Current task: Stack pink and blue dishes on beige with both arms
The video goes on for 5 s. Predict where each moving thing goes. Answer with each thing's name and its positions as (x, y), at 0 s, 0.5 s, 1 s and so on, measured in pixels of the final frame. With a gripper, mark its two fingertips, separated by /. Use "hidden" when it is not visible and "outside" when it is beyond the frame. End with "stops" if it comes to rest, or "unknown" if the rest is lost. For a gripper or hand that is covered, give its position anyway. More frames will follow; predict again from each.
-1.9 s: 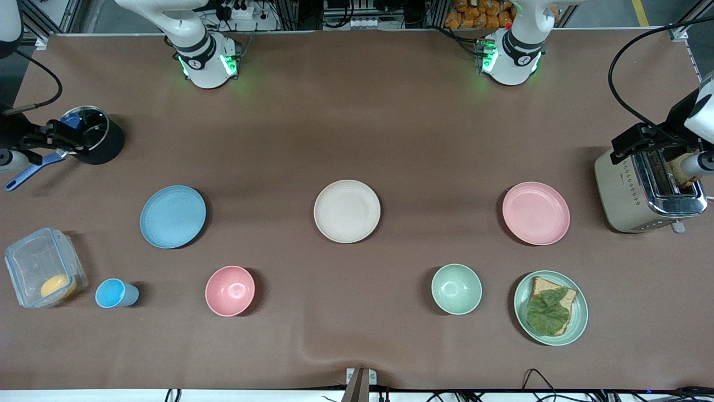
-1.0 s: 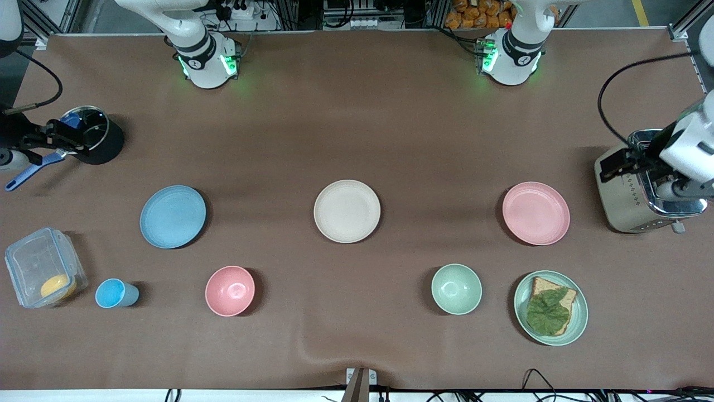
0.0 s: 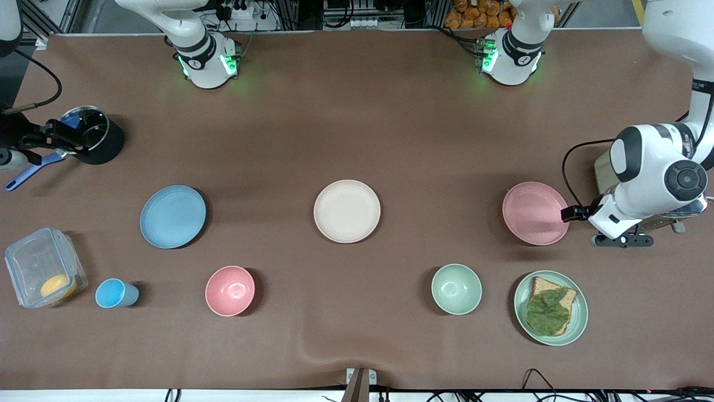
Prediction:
pink plate: (535, 213) (535, 213) (535, 213) (529, 215) (506, 220) (483, 226) (441, 222) (390, 213) (351, 207) stops
robot's left gripper: (565, 219)/(598, 220) (559, 216)/(590, 216) (561, 217)/(584, 216) (562, 217)/(573, 216) (561, 219)/(564, 219) (530, 225)/(531, 225) (444, 213)/(445, 213) (388, 196)/(389, 196) (380, 200)/(382, 200) stops

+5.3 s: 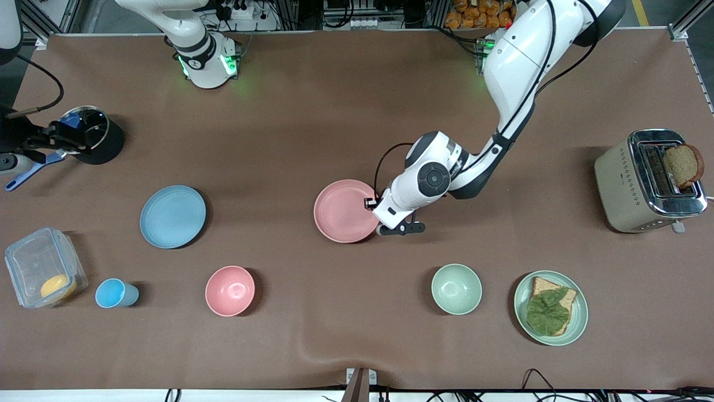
blue plate: (173, 217) (173, 217) (173, 217) (173, 217) (173, 217) (173, 217) (175, 215) (179, 208) (204, 198) (269, 194) (325, 200)
robot's left gripper: (372, 207)/(381, 206) (374, 222)/(402, 220) (467, 214)/(507, 210) (538, 193)/(583, 189) (566, 180)/(614, 176) (575, 174)/(624, 170) (595, 170)/(645, 167) (601, 170)/(650, 167) (602, 167)/(652, 163) (602, 162)/(651, 158) (603, 161)/(652, 158)
robot's right gripper: (46, 159)/(88, 151) (49, 161)/(90, 153) (51, 172)/(91, 166) (89, 204)/(118, 203) (122, 211)/(146, 212) (140, 213)/(157, 213) (150, 213)/(153, 213) (149, 207)/(150, 207) (167, 197)/(168, 197) (239, 196)/(240, 195) (307, 207)/(309, 206)

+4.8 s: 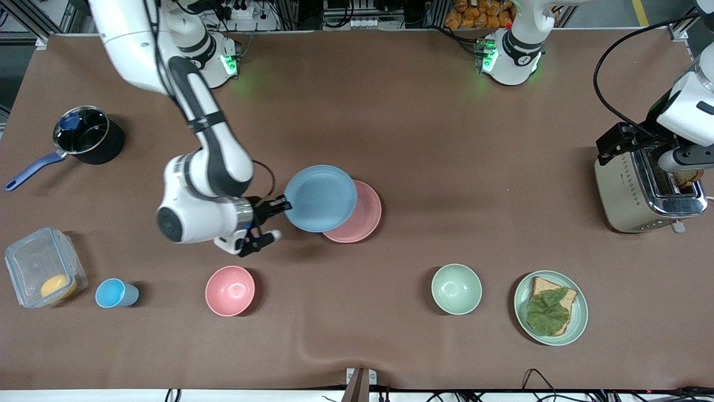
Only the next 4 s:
blue plate: (320, 199) (332, 202) (343, 204) stops
robot's left gripper: (603, 161)/(652, 158) (602, 161)/(651, 158) (600, 161)/(649, 158) (599, 162)/(647, 158) (595, 165)/(643, 162) (587, 163)/(632, 162) (587, 163)/(633, 161) (592, 162)/(638, 160) (593, 159)/(640, 157)
robot's right gripper: (287, 205)/(288, 205) (315, 208)/(316, 207) (311, 214)/(324, 206) (255, 220)/(281, 204) (163, 205)/(199, 188) (67, 186)/(112, 173) (58, 164)/(101, 154) stops

